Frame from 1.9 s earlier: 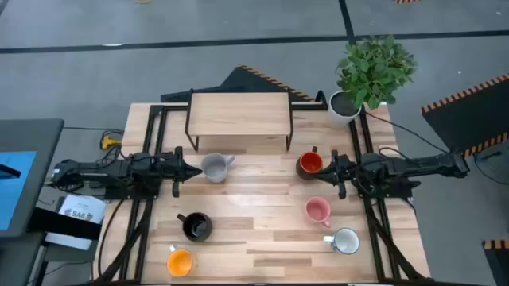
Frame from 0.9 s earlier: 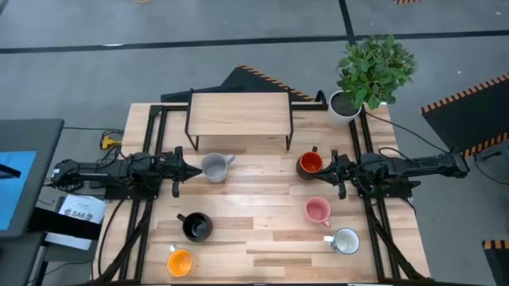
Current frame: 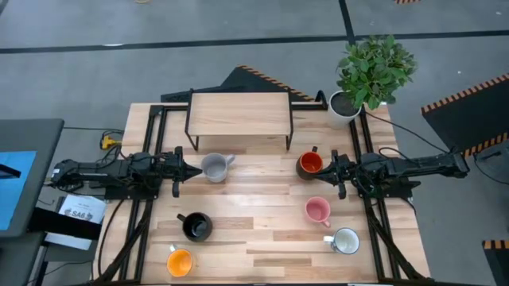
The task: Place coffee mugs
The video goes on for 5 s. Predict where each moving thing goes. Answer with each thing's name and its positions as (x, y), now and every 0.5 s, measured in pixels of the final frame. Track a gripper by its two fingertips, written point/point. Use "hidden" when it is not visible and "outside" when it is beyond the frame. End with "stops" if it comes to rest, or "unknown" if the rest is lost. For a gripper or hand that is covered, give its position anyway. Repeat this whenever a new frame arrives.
robot's left gripper: (203, 172)/(203, 172) (203, 172)/(203, 172) (203, 172)/(203, 172) (203, 172)/(203, 172) (203, 172)/(203, 172) (203, 172)/(203, 172) (203, 172)/(203, 172) (203, 172)/(203, 172) (199, 163)/(199, 163) (193, 150)/(194, 154) (207, 158)/(213, 165)

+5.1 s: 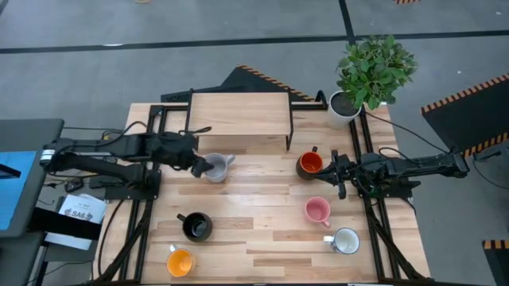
light grey mug: (216, 168) (216, 168) (217, 168) (229, 168) (224, 105) (209, 93) (207, 91) (208, 94) stops
robot's left gripper: (207, 162)/(215, 167) (199, 167)/(211, 169) (207, 171)/(215, 171) (218, 162)/(219, 162) (208, 93)/(208, 93) (197, 87)/(197, 88) (195, 86)/(195, 86) (194, 87)/(194, 87) (196, 93)/(196, 93) (194, 90)/(198, 92) (189, 80)/(197, 83)

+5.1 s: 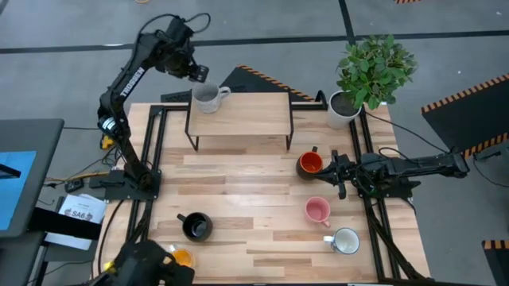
black mug: (196, 227) (196, 227) (196, 227) (196, 227) (196, 227) (198, 217) (214, 168) (207, 133) (205, 122) stops
robot's left gripper: (188, 74)/(197, 77) (201, 100)/(207, 106) (194, 176)/(197, 188) (198, 216)/(195, 227) (197, 211)/(195, 222) (200, 209)/(200, 210) (210, 135)/(210, 135) (197, 114)/(197, 114) (198, 110)/(198, 110) (199, 108)/(200, 109) (198, 105)/(202, 109)

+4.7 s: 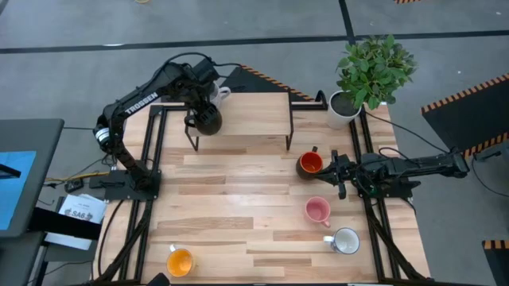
black mug with red interior: (309, 164) (309, 164) (309, 164) (309, 164) (309, 164) (309, 164) (309, 164) (309, 164) (310, 167) (291, 151) (265, 121)
robot's left gripper: (200, 107)/(201, 108) (198, 102)/(203, 108) (205, 86)/(211, 92) (211, 96)/(213, 104) (206, 115)/(207, 121) (202, 112)/(202, 119) (199, 119)/(197, 126) stops
robot's right gripper: (314, 177)/(313, 175) (314, 177)/(313, 175) (314, 177)/(313, 175) (314, 177)/(313, 175) (330, 154)/(329, 153) (327, 133)/(326, 132) (307, 160)/(309, 158) (315, 164)/(326, 162) (318, 166)/(324, 163) (319, 158)/(320, 157) (268, 100)/(269, 100)

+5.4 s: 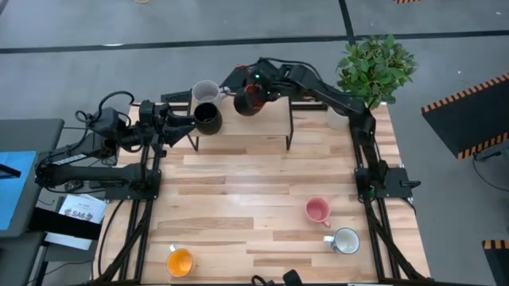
robot's right gripper: (260, 95)/(261, 94) (261, 95)/(262, 95) (262, 99)/(263, 99) (255, 97)/(259, 96) (251, 92)/(261, 90) (251, 88)/(260, 86) (269, 87)/(270, 86) (262, 90)/(262, 90) (258, 93)/(258, 93) (254, 95)/(254, 95) (274, 115)/(274, 114)

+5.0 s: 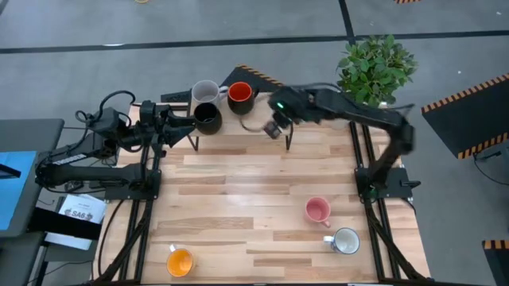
pink mug: (317, 211) (317, 211) (317, 211) (317, 211) (311, 203) (294, 183) (276, 117) (273, 101) (273, 97) stops
robot's right gripper: (274, 115)/(274, 114) (288, 151)/(288, 149) (311, 186)/(315, 180) (329, 208)/(339, 200) (320, 208)/(328, 201) (300, 171)/(300, 171) (282, 101)/(282, 101) (283, 90)/(283, 90) (282, 90)/(283, 89) (280, 88)/(281, 88) (279, 93)/(280, 92)

